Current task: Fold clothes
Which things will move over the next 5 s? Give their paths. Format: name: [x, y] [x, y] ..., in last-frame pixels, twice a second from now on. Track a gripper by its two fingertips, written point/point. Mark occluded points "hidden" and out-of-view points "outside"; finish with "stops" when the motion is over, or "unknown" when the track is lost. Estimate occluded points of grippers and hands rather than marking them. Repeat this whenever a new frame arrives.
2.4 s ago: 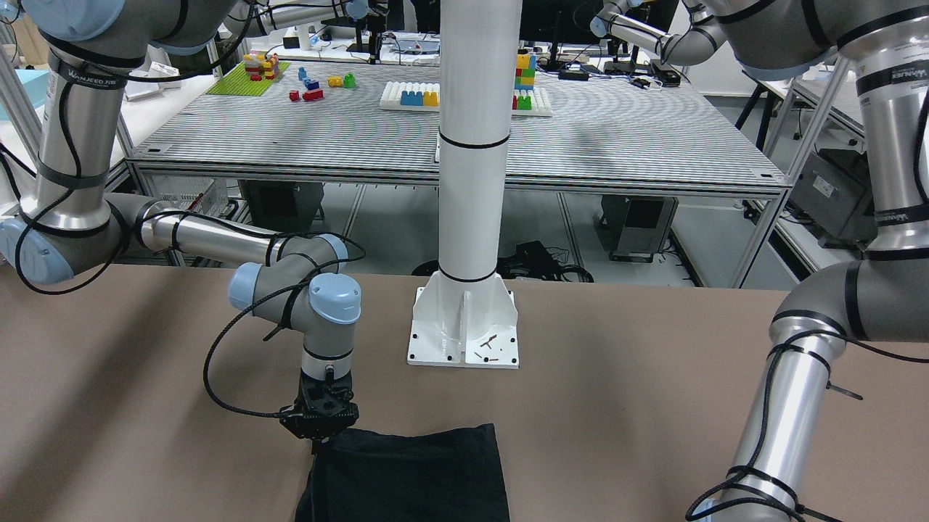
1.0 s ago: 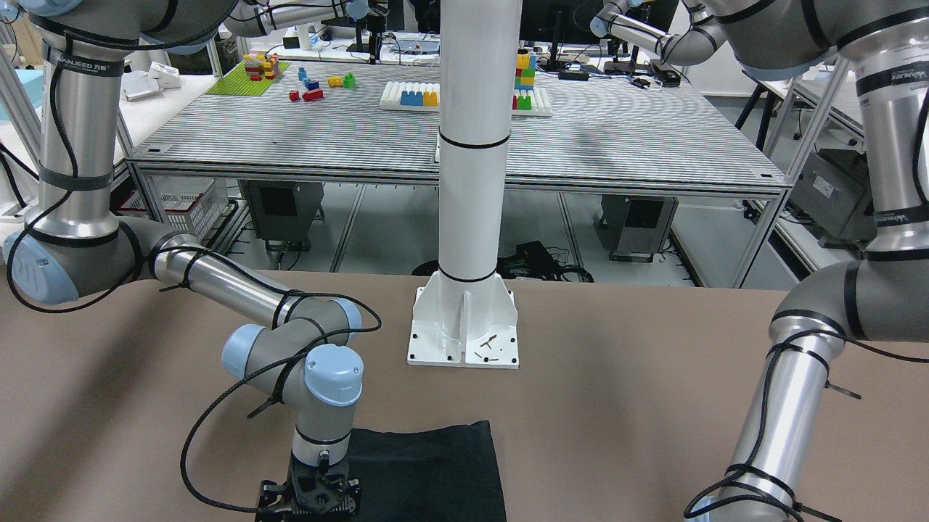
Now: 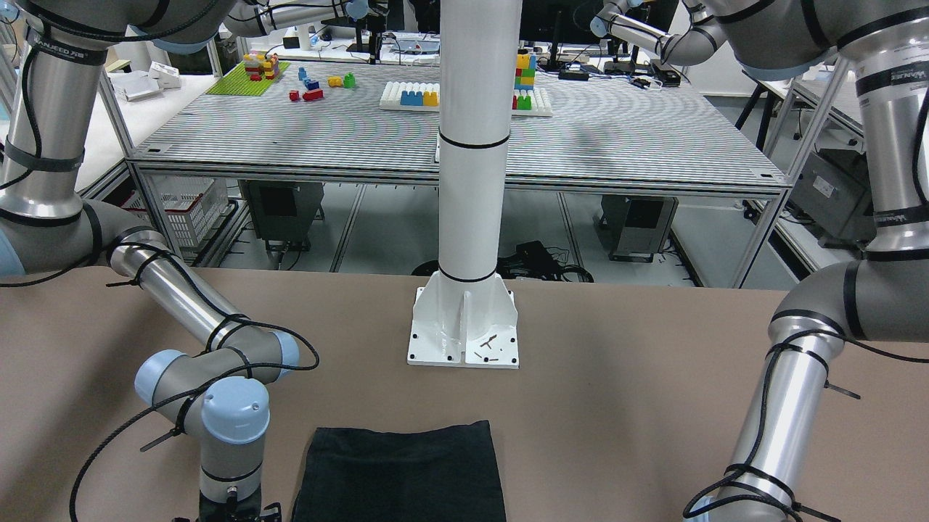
left gripper: outside outside outside outside outside outside outside [315, 512]/[335, 521] [314, 493]/[331, 504] [313, 469]/[325, 484] [310, 470]/[323, 487]
right gripper: outside outside outside outside outside outside outside [536, 521]/[579, 521] [511, 479]/[550, 484] [479, 426]/[512, 437] [469, 423]/[502, 433]

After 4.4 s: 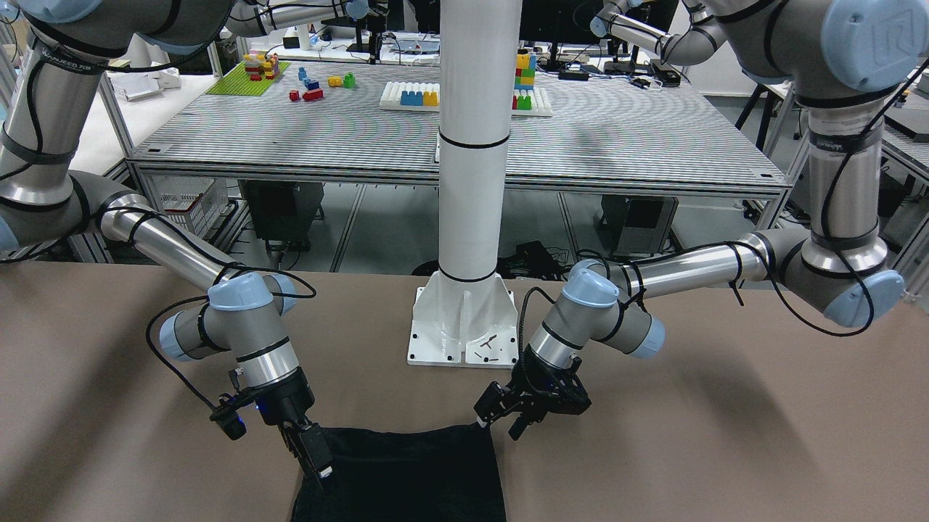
left gripper: [314, 468]/[325, 483] [311, 470]/[323, 486] [308, 471]/[323, 488] [306, 471]/[325, 485] [304, 470]/[327, 482] [306, 470]/[331, 479] [323, 470]/[341, 477] [341, 471]/[352, 475] [349, 466]/[357, 469] [353, 458]/[360, 460] [356, 441]/[362, 442]
right gripper: [480, 426]/[514, 438] [471, 424]/[504, 434] [466, 423]/[496, 431] [471, 424]/[492, 431] [475, 426]/[488, 431] [479, 428]/[485, 431] [480, 429]/[486, 431] [480, 430]/[486, 432] [478, 428]/[484, 429] [473, 424]/[479, 425] [475, 415]/[480, 416]

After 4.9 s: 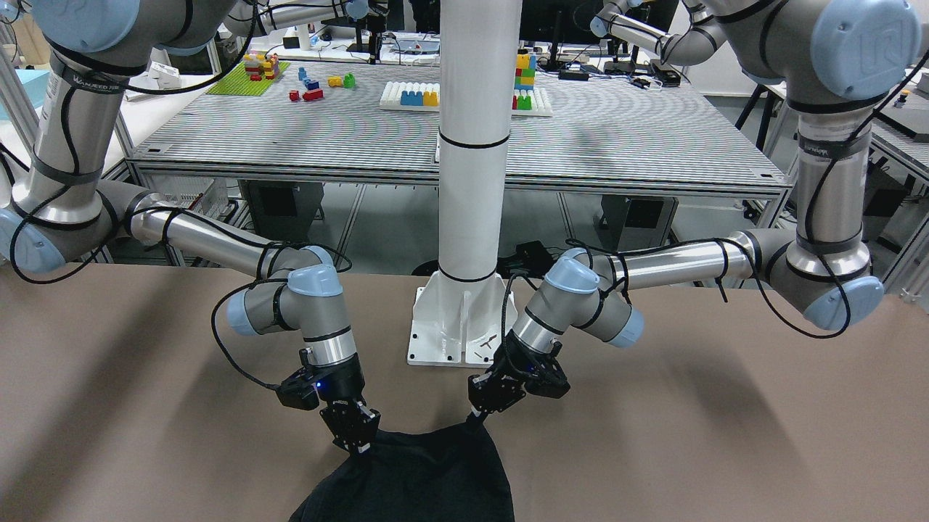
black garment: [414, 480] [412, 459] [409, 444] [387, 481] [372, 503] [367, 505] [363, 508] stops
left gripper: [356, 452]/[361, 454] [359, 406]/[365, 407] [359, 370]/[365, 372] [335, 437]/[341, 438] [321, 474]/[328, 476] outside outside outside outside outside outside
right gripper: [470, 421]/[476, 422] [488, 398]/[493, 399] [502, 385]/[507, 387] [486, 471]/[493, 472] [478, 519]/[485, 521] outside outside outside outside outside outside

